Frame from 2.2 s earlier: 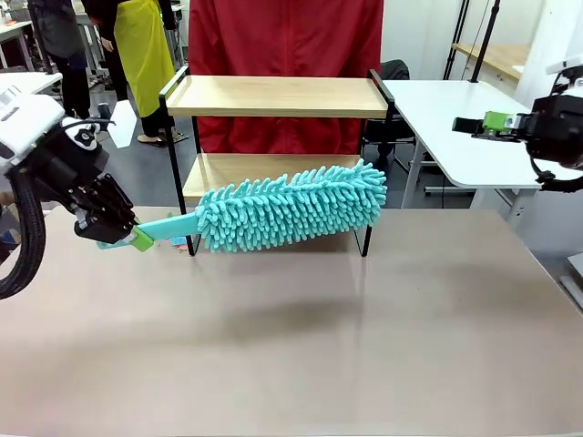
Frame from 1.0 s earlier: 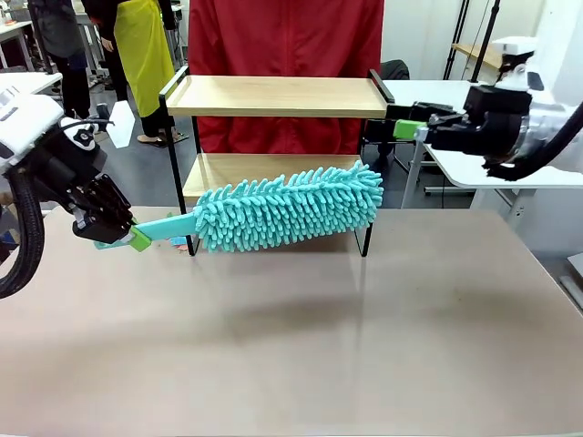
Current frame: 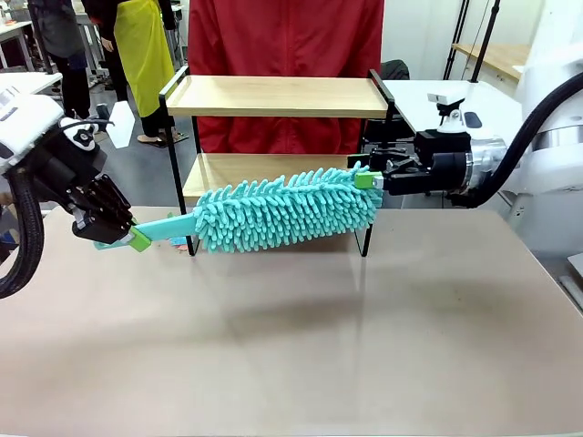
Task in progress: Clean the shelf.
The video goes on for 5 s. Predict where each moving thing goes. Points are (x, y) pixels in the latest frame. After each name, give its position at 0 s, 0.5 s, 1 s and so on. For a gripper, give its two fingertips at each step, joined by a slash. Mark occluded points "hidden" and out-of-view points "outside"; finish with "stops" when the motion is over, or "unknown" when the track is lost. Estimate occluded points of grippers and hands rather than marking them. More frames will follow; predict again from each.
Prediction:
turquoise microfiber duster: (258, 214) (258, 215) (256, 214) (254, 214) (253, 213) (252, 213) (252, 213) (252, 213) (252, 213) (266, 197) (334, 119)
robot's left gripper: (147, 245)/(147, 240) (147, 245)/(147, 240) (146, 245)/(147, 240) (144, 245)/(144, 240) (144, 245)/(145, 240) (144, 245)/(145, 240) (135, 249)/(139, 220) (107, 204)/(112, 179) (19, 152)/(33, 128) outside/(10, 133) outside/(12, 132)
robot's right gripper: (346, 167)/(355, 182) (338, 186)/(349, 200) (323, 188)/(335, 203) (316, 198)/(318, 201) (315, 196)/(319, 201) (316, 197)/(318, 200) (316, 198)/(318, 200) (316, 198)/(318, 201) (316, 198)/(318, 201) (318, 191)/(320, 194) (356, 99)/(357, 101)

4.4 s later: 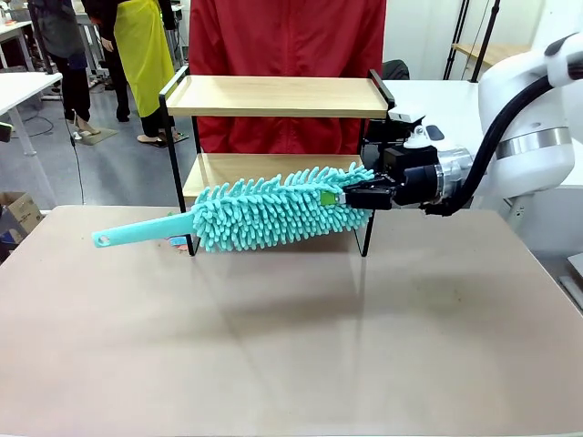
turquoise microfiber duster: (252, 212) (320, 134) (388, 57) (445, 42) (474, 78) (503, 114) (508, 139) (500, 153) stops
robot's right gripper: (316, 197)/(318, 200) (344, 117)/(346, 120) (429, 47)/(428, 48) (546, 37)/(540, 37) outside (569, 115)/(561, 115) (531, 157)/(524, 156) stops

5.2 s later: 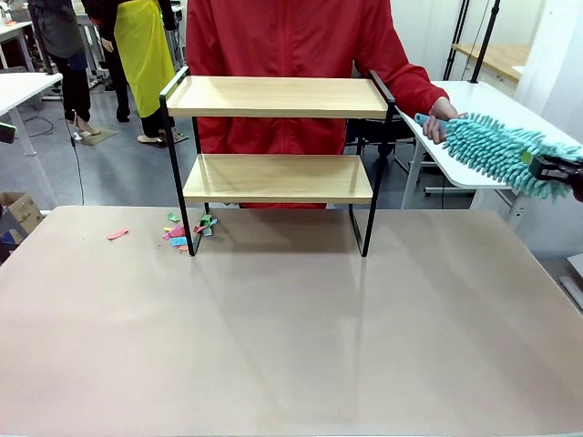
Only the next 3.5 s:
robot's right gripper: (544, 158)/(518, 156) (562, 149)/(525, 147) outside outside stops

